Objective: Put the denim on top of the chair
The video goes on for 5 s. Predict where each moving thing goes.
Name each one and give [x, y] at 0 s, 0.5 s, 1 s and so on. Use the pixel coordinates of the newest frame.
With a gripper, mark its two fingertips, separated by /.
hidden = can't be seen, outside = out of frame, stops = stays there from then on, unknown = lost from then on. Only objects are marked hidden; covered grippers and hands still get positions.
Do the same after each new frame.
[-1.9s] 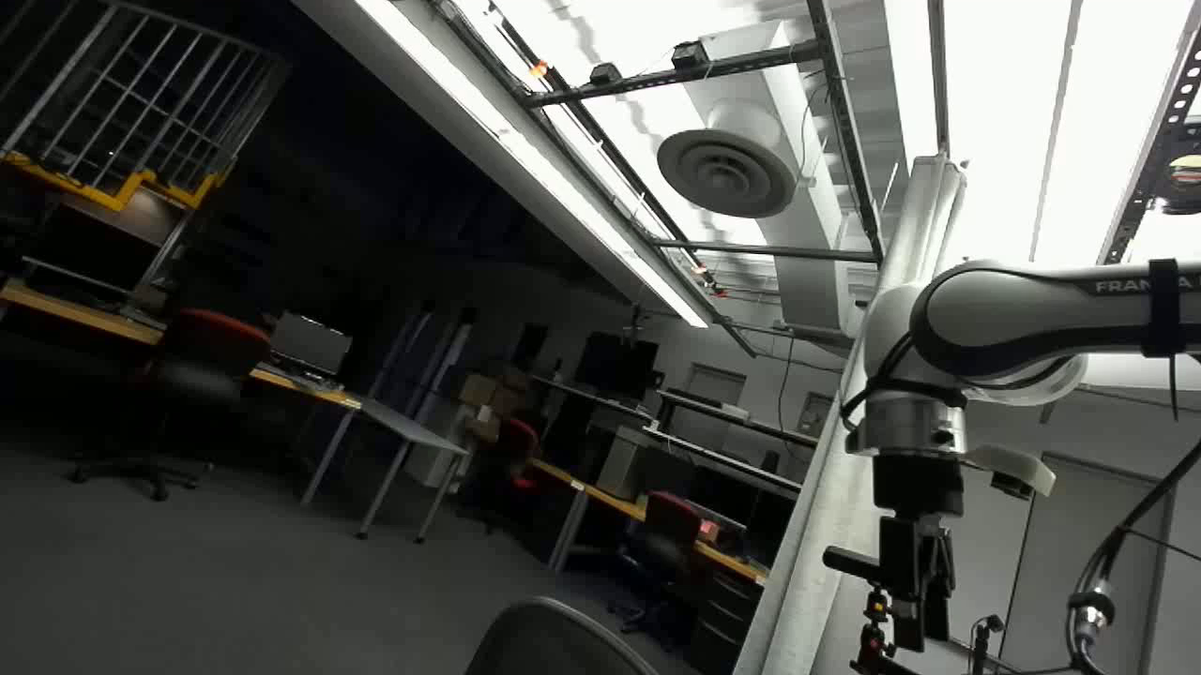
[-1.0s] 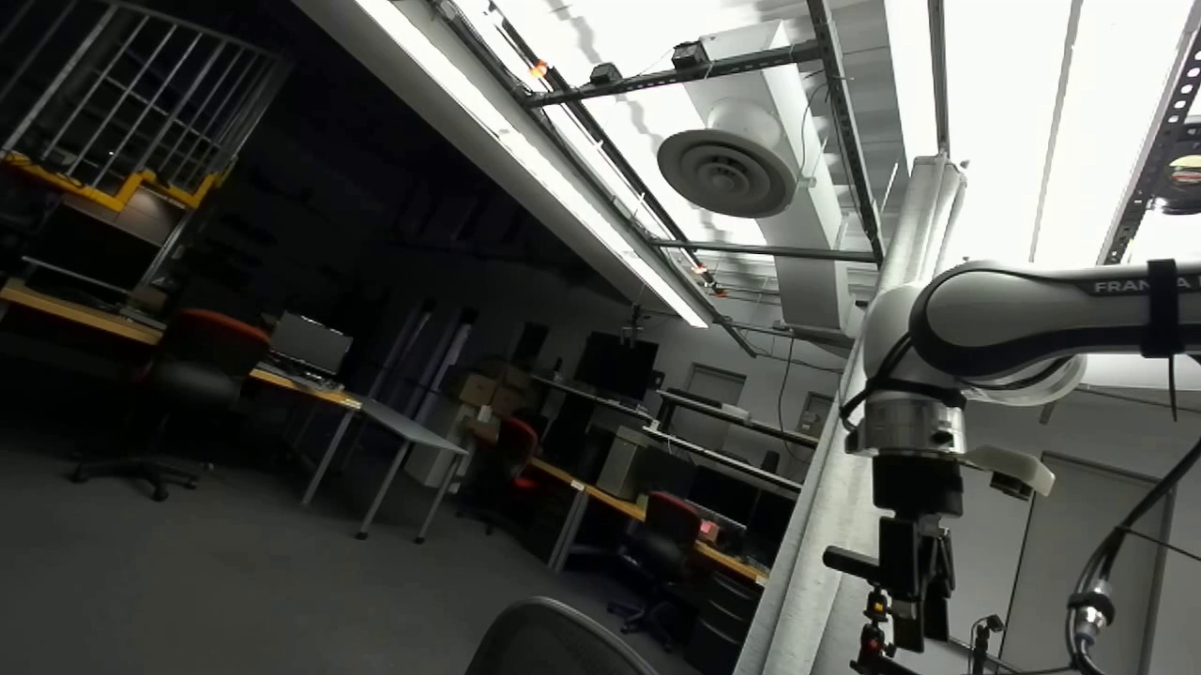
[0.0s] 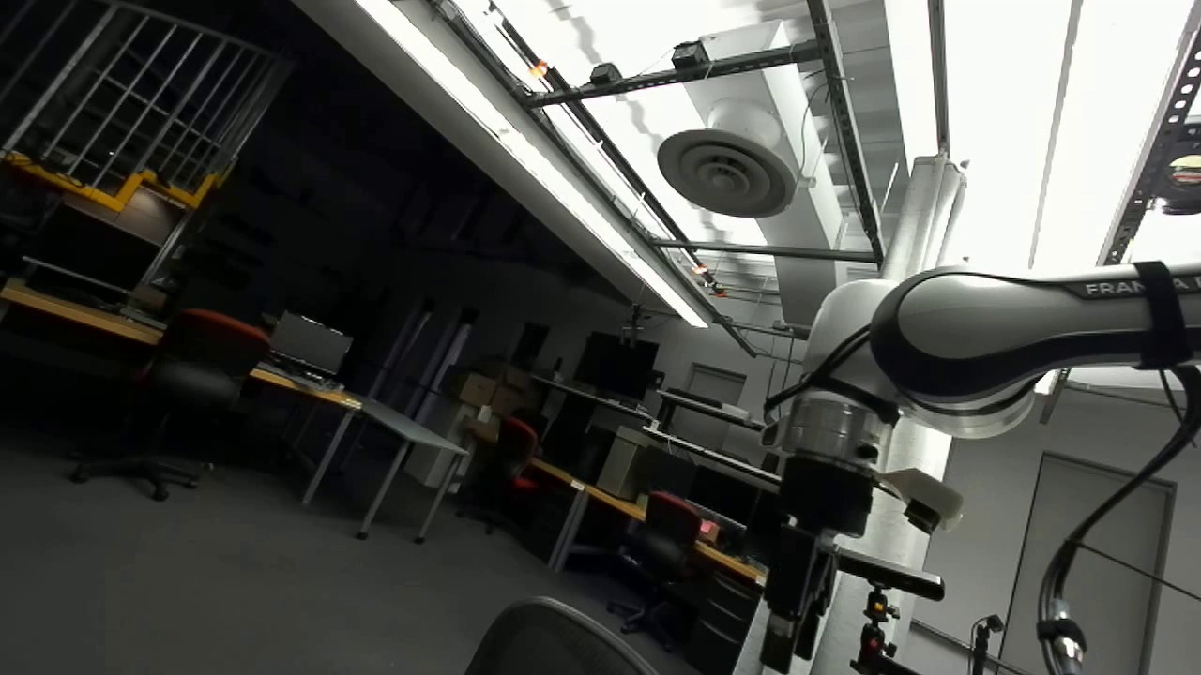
gripper: [799, 652]/[776, 665] [764, 661]/outside outside outside outside outside outside outside outside outside outside

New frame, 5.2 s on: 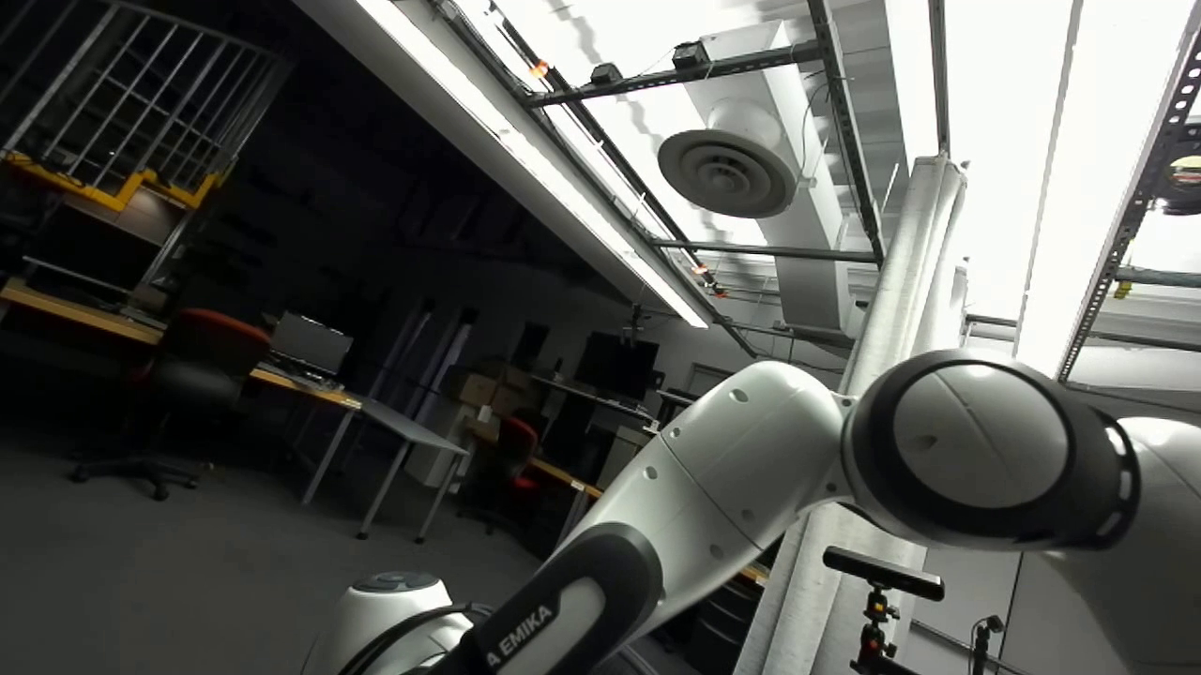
blue denim garment: hidden hidden hidden hidden hidden hidden [404, 629] [447, 592] [474, 567] [516, 555] [553, 556]
gripper: outside outside outside outside outside outside [449, 567]/[443, 566] [518, 455]/[513, 453] [568, 397]/[564, 394] [619, 362]/[615, 360] [670, 339]/[667, 336]

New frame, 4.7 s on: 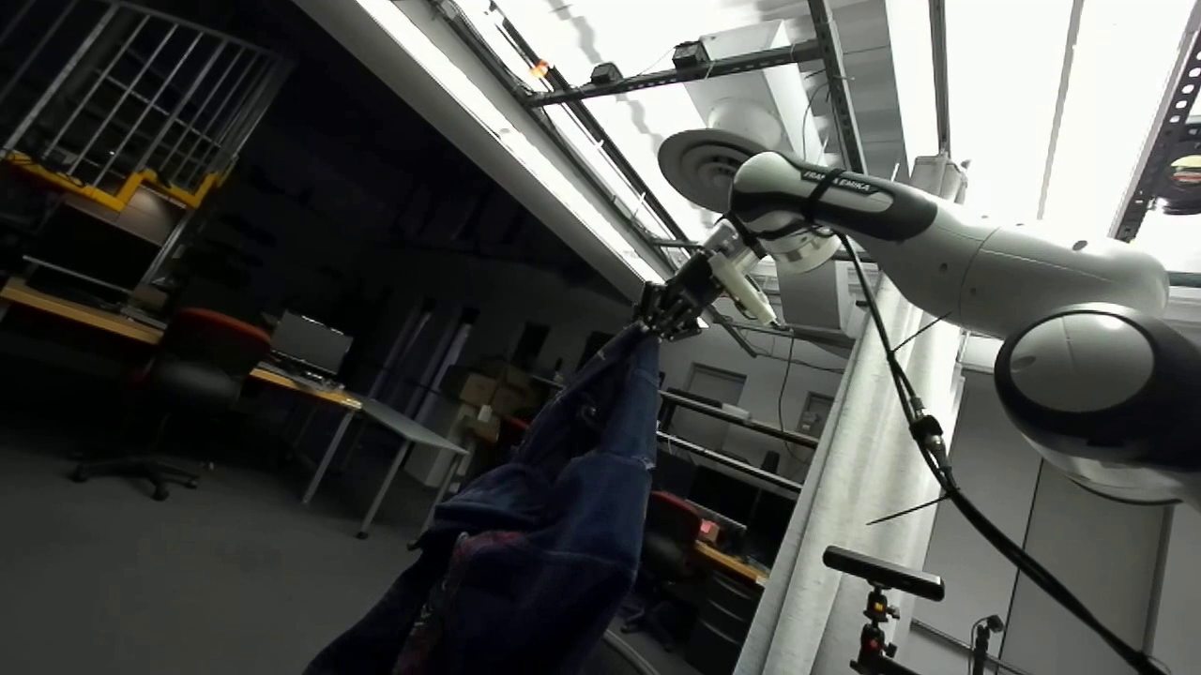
blue denim garment: [535, 553] [569, 559] [603, 565] [621, 571] [637, 575] [623, 592] [598, 615] [572, 638] stops
gripper: [642, 350]/[638, 347] [693, 341]/[690, 338] [726, 377]/[722, 374] [745, 396]/[742, 392] [761, 404]/[758, 401] [759, 435]/[749, 426] [777, 440]/[748, 415] [767, 433]/[735, 403] [710, 433]/[680, 408] [676, 436]/[649, 414] [668, 430]/[643, 411]

